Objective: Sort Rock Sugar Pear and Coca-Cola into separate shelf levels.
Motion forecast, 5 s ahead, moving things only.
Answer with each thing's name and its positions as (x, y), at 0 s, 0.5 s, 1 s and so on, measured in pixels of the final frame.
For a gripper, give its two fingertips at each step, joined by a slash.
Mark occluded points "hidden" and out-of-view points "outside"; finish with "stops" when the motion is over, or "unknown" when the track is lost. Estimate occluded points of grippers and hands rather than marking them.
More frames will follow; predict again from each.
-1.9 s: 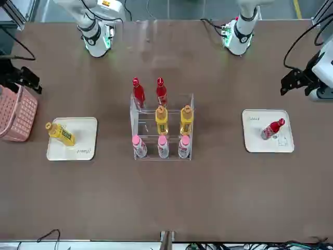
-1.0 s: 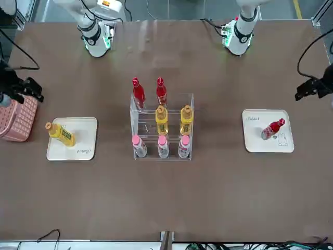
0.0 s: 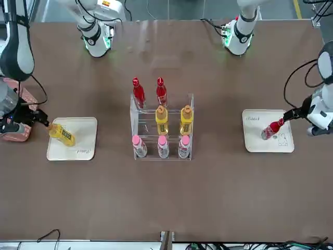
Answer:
yellow pear drink bottle: (61, 134) (61, 134) (61, 134) (61, 134) (61, 134) (61, 134) (61, 131) (60, 128) (71, 120) (98, 106) (118, 102)
red Coca-Cola bottle: (272, 129) (272, 129) (272, 129) (272, 129) (272, 129) (272, 129) (272, 125) (272, 121) (260, 112) (231, 97) (209, 82)
left gripper: (48, 127)/(47, 119) (51, 128)/(49, 120) (53, 129)/(52, 121) (55, 129)/(54, 122) (55, 128)/(54, 122) (55, 127)/(54, 121) (53, 123)/(52, 118) (50, 119)/(49, 114) (59, 110)/(60, 105) (86, 93)/(92, 90) (108, 86)/(115, 85)
right gripper: (284, 121)/(285, 115) (281, 122)/(282, 116) (279, 123)/(278, 116) (277, 124)/(276, 117) (278, 124)/(277, 118) (279, 124)/(278, 119) (279, 120)/(277, 114) (278, 115)/(277, 110) (267, 105)/(264, 101) (237, 88)/(233, 85) (216, 71)/(211, 70)

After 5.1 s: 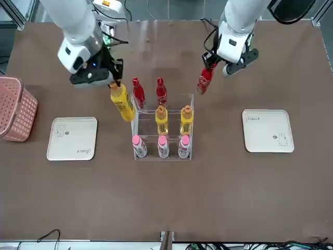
yellow pear drink bottle: (122, 102) (131, 108) (133, 111) (135, 115) (137, 118) (139, 121) stops
red Coca-Cola bottle: (206, 79) (188, 74) (189, 84) (188, 89) (187, 92) (185, 95) stops
left gripper: (112, 85)/(120, 84) (125, 94)/(132, 92) (128, 99)/(135, 97) (131, 104)/(137, 101) (134, 108)/(140, 105) (137, 113)/(143, 110) (140, 116)/(146, 111) (132, 128)/(133, 119) (80, 143)/(80, 134) (59, 131)/(58, 123) (45, 113)/(44, 105)
right gripper: (212, 68)/(207, 67) (194, 64)/(187, 63) (195, 74)/(189, 73) (193, 80)/(187, 79) (189, 84)/(183, 83) (186, 88)/(180, 87) (184, 94)/(176, 91) (186, 92)/(178, 91) (217, 107)/(213, 101) (240, 108)/(238, 101) (261, 107)/(261, 99)

